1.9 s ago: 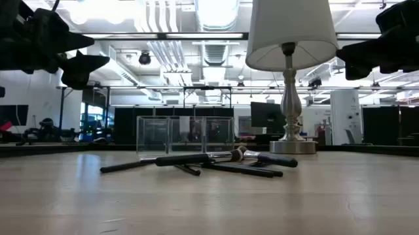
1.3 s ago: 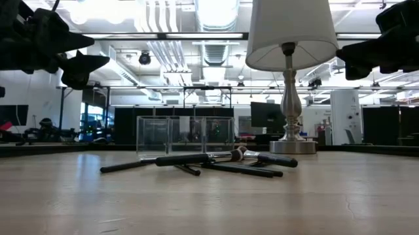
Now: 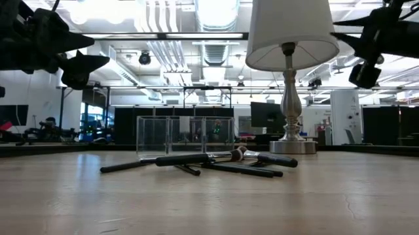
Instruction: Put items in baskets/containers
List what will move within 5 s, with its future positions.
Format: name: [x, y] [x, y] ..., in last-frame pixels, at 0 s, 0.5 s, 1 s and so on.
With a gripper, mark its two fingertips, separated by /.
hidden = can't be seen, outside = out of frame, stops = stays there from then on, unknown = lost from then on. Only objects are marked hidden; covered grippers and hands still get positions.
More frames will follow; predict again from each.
slim black makeup brush: [261, 159] [261, 159] [261, 159] [261, 159] [261, 159] [261, 159] [261, 159] [262, 159] [270, 158] [285, 153] [268, 125]
thick black makeup brush: [267, 158] [267, 158] [267, 158] [267, 158] [267, 158] [267, 158] [267, 158] [267, 158] [267, 156] [268, 153] [242, 153]
robot's left gripper: [107, 67]/[94, 51] [106, 49]/[96, 20] [110, 47]/[103, 20] [96, 94]/[98, 70] [89, 121]/[94, 102] [90, 124]/[95, 106] [88, 128]/[95, 111] [89, 129]/[96, 112] [89, 129]/[97, 112] [89, 129]/[97, 112] [107, 115]/[115, 95]
robot's right gripper: [330, 28]/[328, 35] [308, 94]/[314, 101] [304, 111]/[314, 117] [305, 112]/[310, 119] [296, 132]/[299, 135] [284, 143]/[277, 143] [285, 158]/[279, 157] [285, 167]/[279, 166] [291, 172]/[288, 171] [298, 153]/[297, 153] [291, 121]/[290, 121]

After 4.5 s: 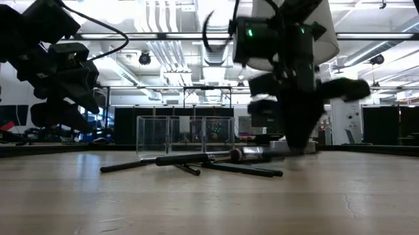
slim black makeup brush: [285, 153] [268, 125] [250, 96] [232, 68] [215, 44] [203, 27] [202, 24] [201, 23] [200, 32] [200, 43] [199, 55]
thick black makeup brush: [268, 153] [242, 153] [216, 153] [194, 153] [192, 154] stops
robot's left gripper: [89, 129]/[97, 112] [107, 115]/[115, 95] [127, 90]/[133, 65] [137, 45]/[136, 12] [182, 42]/[183, 8] [203, 36]/[202, 1] [203, 35]/[202, 3] [202, 31]/[202, 16] [202, 27]/[202, 19] [204, 28]/[204, 27] [207, 58]/[208, 58]
robot's right gripper: [298, 153]/[297, 153] [291, 121]/[290, 121] [271, 98]/[271, 98] [244, 68]/[244, 68] [221, 44]/[221, 43] [216, 31]/[215, 30] [215, 30]/[215, 30] [214, 29]/[214, 29] [212, 28]/[212, 27] [213, 27]/[212, 26] [216, 8]/[216, 6]

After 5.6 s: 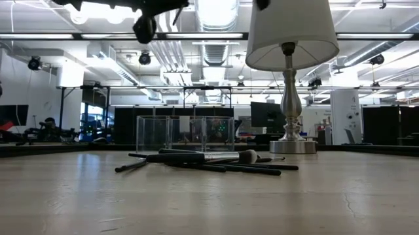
slim black makeup brush: [183, 4] [165, 6] [164, 18] [165, 17] [166, 15] [169, 13] [178, 34] [180, 60] [179, 87] [179, 110] [181, 118]
robot's left gripper: [185, 3]/[185, 2] [166, 7]/[166, 6] [166, 20]/[166, 19] [167, 21]/[167, 20] [168, 17]/[168, 16] [170, 17]/[170, 16] [163, 46]/[164, 38] [139, 62]/[142, 50] [131, 71]/[135, 61] [127, 77]/[130, 68] [126, 78]/[130, 68]
robot's right gripper: outside outside/[176, 7] outside/[173, 8] [164, 3]/[169, 13] [166, 6]/[169, 13] [168, 10]/[169, 12] [178, 26]/[178, 26] [193, 50]/[194, 50] [174, 77]/[174, 77] [177, 97]/[178, 98] [173, 86]/[184, 88]

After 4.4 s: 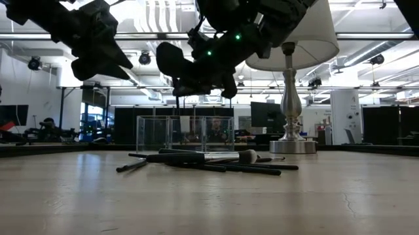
slim black makeup brush: [178, 108] [180, 116] [182, 124] [185, 133] stops
thick round-headed makeup brush: [202, 157] [202, 157] [202, 157] [202, 157] [202, 157] [211, 157] [210, 157] [204, 99] [181, 40] [169, 7] [168, 6]
small-tipped black and silver brush: [192, 166] [192, 166] [192, 166] [192, 166] [192, 166] [192, 166] [67, 187] [41, 176] [24, 171] [13, 168] [10, 167]
robot's left gripper: [127, 77]/[131, 67] [127, 78]/[130, 69] [117, 85]/[119, 73] [101, 102]/[103, 88] [102, 106]/[104, 92] [103, 106]/[104, 91] [103, 106]/[105, 91] [118, 69]/[117, 47] [138, 44]/[140, 21] [150, 21]/outside [161, 10]/outside
robot's right gripper: [176, 96]/[177, 96] [173, 96]/[183, 98] [203, 74]/[209, 77] [214, 121]/[210, 121] [204, 147]/[202, 144] [217, 160]/[214, 158] [217, 169]/[216, 168] [212, 105]/[210, 104] [189, 48]/[186, 45] [173, 15]/[170, 12] [170, 11]/[167, 8]

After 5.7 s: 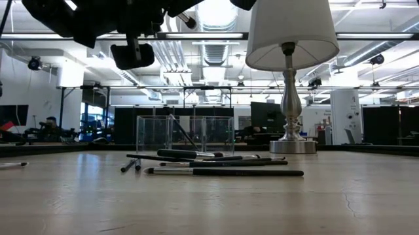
thick round-headed makeup brush: [168, 6] [172, 16] [171, 49] [166, 13] [159, 12] [154, 13] [153, 16] [153, 22] [152, 42] [152, 62] [151, 82]
robot's left gripper: outside [170, 27]/[169, 21] [176, 51]/[176, 47] [167, 21]/[167, 17] [164, 24]/[164, 20] [159, 27]/[159, 24] [158, 32]/[158, 29] [157, 36]/[157, 32] [154, 47]/[155, 40] [118, 79]/[120, 68] [86, 92]/[87, 83]
robot's right gripper: [170, 16]/[168, 13] [170, 4]/[167, 1] outside/[210, 3] outside/[177, 6] outside/[161, 8] [158, 12]/[166, 24] [147, 12]/[154, 25] [149, 14]/[155, 23] [152, 21]/[153, 23] [159, 47]/[161, 48] [150, 81]/[153, 83]

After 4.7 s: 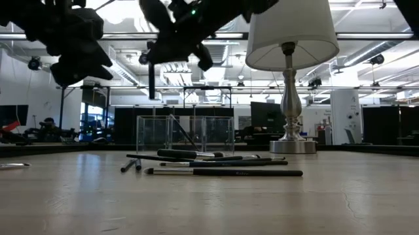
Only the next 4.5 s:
thick round-headed makeup brush: [151, 70] [151, 90] [151, 110] [151, 127] stops
small-tipped black and silver brush: [7, 166] [7, 166] [7, 166] [7, 166] [7, 166] [17, 170] [23, 175] [15, 176] [11, 177] [40, 175]
robot's left gripper: [108, 77]/[110, 66] [71, 102]/[73, 94] [49, 110]/[51, 102] outside outside [57, 169]/[71, 165] [36, 116]/[43, 110] outside outside [12, 178]/[11, 179]
robot's right gripper: [150, 62]/[152, 63] [148, 98]/[151, 99] [150, 110]/[159, 113] [162, 80]/[174, 84] [175, 78]/[188, 81] [191, 71]/[204, 75] [192, 54]/[204, 63] [124, 99]/[133, 107] [82, 92]/[96, 99] [118, 108]/[125, 113]

